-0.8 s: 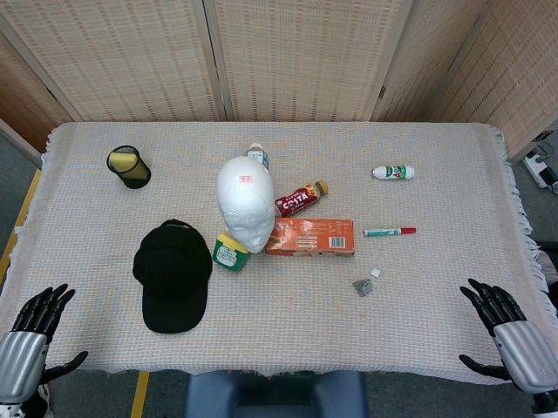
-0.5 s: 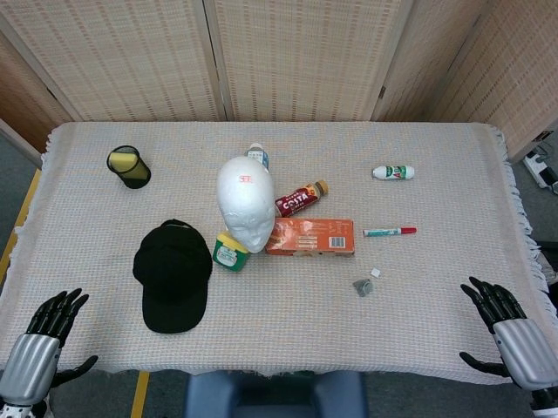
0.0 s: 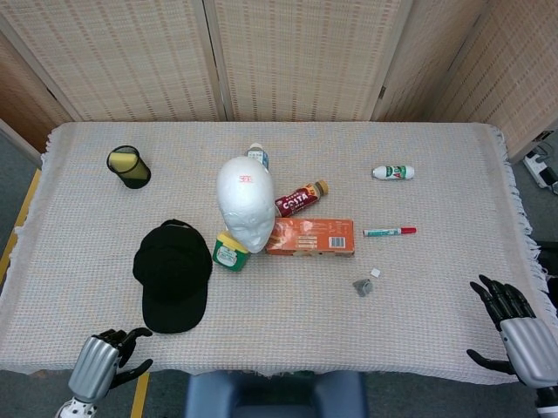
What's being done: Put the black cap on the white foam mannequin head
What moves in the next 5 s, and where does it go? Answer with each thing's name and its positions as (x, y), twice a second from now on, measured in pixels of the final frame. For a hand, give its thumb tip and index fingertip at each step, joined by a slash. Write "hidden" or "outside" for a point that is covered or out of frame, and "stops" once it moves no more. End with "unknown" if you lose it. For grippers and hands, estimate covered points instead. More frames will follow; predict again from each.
black baseball cap: (173, 274) (173, 274) (173, 274) (172, 273) (171, 270) (166, 253) (155, 210) (182, 166) (265, 187) (256, 190) (246, 202)
left robot hand: (151, 361)/(151, 333) (169, 352)/(173, 330) (183, 341)/(191, 325) (173, 334)/(179, 318) (163, 324)/(167, 308) (147, 300)/(149, 287) (124, 255)/(121, 243) (144, 217)/(141, 204) (222, 229)/(221, 216) (215, 229)/(213, 216) (209, 239)/(208, 227)
right robot hand: (467, 351)/(471, 283) (471, 352)/(475, 284) (474, 354)/(478, 285) (472, 357)/(475, 288) (470, 361)/(472, 290) (469, 363)/(468, 293) (468, 365)/(466, 295) (471, 364)/(470, 294) (483, 358)/(487, 286) (480, 360)/(483, 289) (477, 362)/(478, 290)

